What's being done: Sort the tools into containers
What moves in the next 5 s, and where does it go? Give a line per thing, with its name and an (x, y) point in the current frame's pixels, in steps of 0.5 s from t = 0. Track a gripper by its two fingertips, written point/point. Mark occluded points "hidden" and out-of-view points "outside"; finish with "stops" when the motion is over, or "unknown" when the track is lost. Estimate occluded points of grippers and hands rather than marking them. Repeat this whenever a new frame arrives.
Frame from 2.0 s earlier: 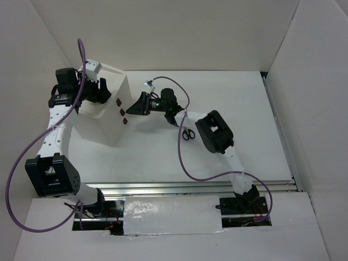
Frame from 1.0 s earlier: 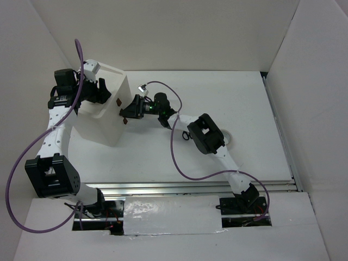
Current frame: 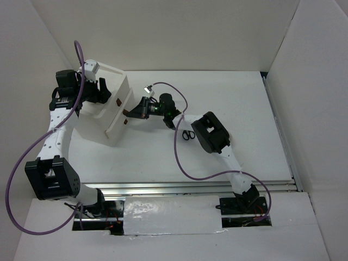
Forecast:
white drawer with brown handle: (108, 109) (118, 112) (125, 114) stops
roll of clear tape: (222, 140) hidden (222, 140) (222, 140) (222, 140) (222, 140) (222, 138) (221, 136) hidden hidden (128, 115)
robot's left gripper: (98, 92)/(110, 94) (90, 92)/(104, 93) (90, 92)/(104, 93) (90, 92)/(104, 93) (89, 86)/(107, 88) (86, 84)/(106, 88) (86, 97)/(106, 101) (87, 100)/(106, 105) (88, 96)/(107, 100) stops
robot's right gripper: (127, 115)/(127, 115) (137, 117)/(137, 117) (147, 119)/(147, 119) (149, 118)/(154, 121) (174, 104)/(182, 99) (221, 147)/(229, 137) (218, 150)/(224, 141) (217, 142)/(217, 142) (148, 102)/(148, 101) (132, 123)/(132, 122) (130, 127)/(128, 118)

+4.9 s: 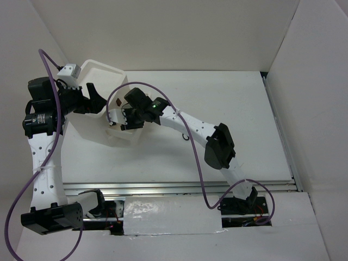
robot's left gripper: (88, 98)/(106, 100) (88, 97)/(106, 98) (88, 102)/(105, 102) (88, 102)/(105, 103) (88, 102)/(105, 103) (89, 104)/(106, 105) (89, 104)/(106, 105) (90, 105)/(106, 106) (89, 101)/(105, 102) (85, 93)/(97, 95) (86, 99)/(97, 101)
robot's right gripper: (130, 127)/(128, 119) (126, 123)/(124, 111) (130, 108)/(135, 97) (135, 103)/(140, 97) (133, 107)/(138, 101) (132, 109)/(136, 103) (131, 109)/(131, 107) (127, 117)/(131, 106) (150, 89)/(151, 89) (150, 119)/(150, 119) (140, 120)/(140, 120)

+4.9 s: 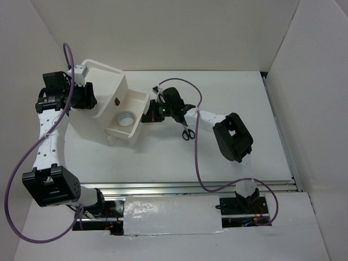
white drawer with brown handle: (126, 114) (110, 110) (101, 107) stops
roll of clear tape: (126, 120) (111, 115) hidden hidden hidden hidden hidden hidden hidden hidden hidden
robot's left gripper: (86, 100)/(96, 101) (89, 98)/(98, 100) (92, 97)/(101, 101) (93, 96)/(102, 100) (93, 96)/(102, 100) (93, 96)/(103, 100) (94, 96)/(103, 100) (94, 96)/(103, 100) (93, 96)/(103, 100) (91, 95)/(103, 99) (87, 94)/(102, 98)
robot's right gripper: (142, 121)/(142, 121) (126, 116)/(126, 116) (116, 115)/(116, 115) (112, 115)/(115, 115) (117, 103)/(122, 102) (111, 100)/(115, 99) (113, 101)/(117, 98) (112, 100)/(117, 95) (112, 102)/(116, 97) (116, 102)/(116, 102) (125, 103)/(125, 103)

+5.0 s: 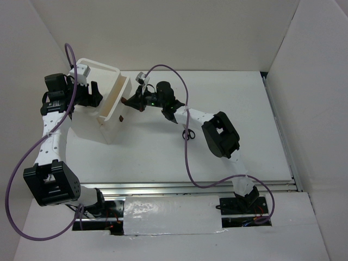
white drawer with brown handle: (105, 97) (117, 101) (120, 102) stops
black-handled scissors: (187, 129) (187, 129) (187, 129) (187, 129) (187, 129) (187, 129) (186, 129) (185, 128) (185, 112) (145, 69) (118, 82)
robot's left gripper: (87, 94)/(102, 97) (85, 92)/(100, 94) (83, 91)/(99, 93) (84, 94)/(100, 96) (79, 95)/(98, 99) (81, 103)/(99, 107) stops
robot's right gripper: (125, 103)/(125, 103) (138, 105)/(138, 105) (142, 111)/(145, 106) (170, 109)/(173, 106) (192, 139)/(198, 137) (187, 136)/(193, 134) (184, 133)/(189, 132) (186, 135)/(189, 134) (187, 122)/(189, 122) (140, 79)/(142, 78) (116, 92)/(118, 93)

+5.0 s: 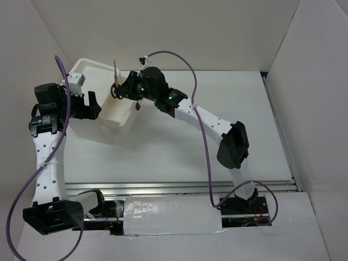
white drawer with brown handle: (120, 102) (120, 102) (120, 102) (120, 102) (120, 102) (119, 101) (113, 99) (104, 97) (96, 95) (93, 94) (92, 94)
black-handled scissors: (116, 83) (119, 88) (121, 100) (120, 109) (120, 109) (119, 108) (114, 106) (107, 104) hidden hidden hidden
robot's left gripper: (82, 105)/(100, 107) (82, 105)/(100, 107) (82, 105)/(100, 107) (82, 105)/(100, 107) (80, 93)/(94, 94) (81, 95)/(96, 97) (85, 95)/(99, 98) (87, 94)/(100, 98) (88, 94)/(100, 97) (88, 93)/(101, 97) (82, 90)/(99, 95)
robot's right gripper: (116, 91)/(118, 92) (118, 95)/(120, 96) (119, 96)/(124, 98) (126, 90)/(128, 90) (148, 99)/(148, 99) (138, 111)/(138, 111) (131, 108)/(131, 108) (119, 110)/(120, 110) (110, 109)/(111, 109) (106, 109)/(108, 108) (111, 111)/(117, 107)

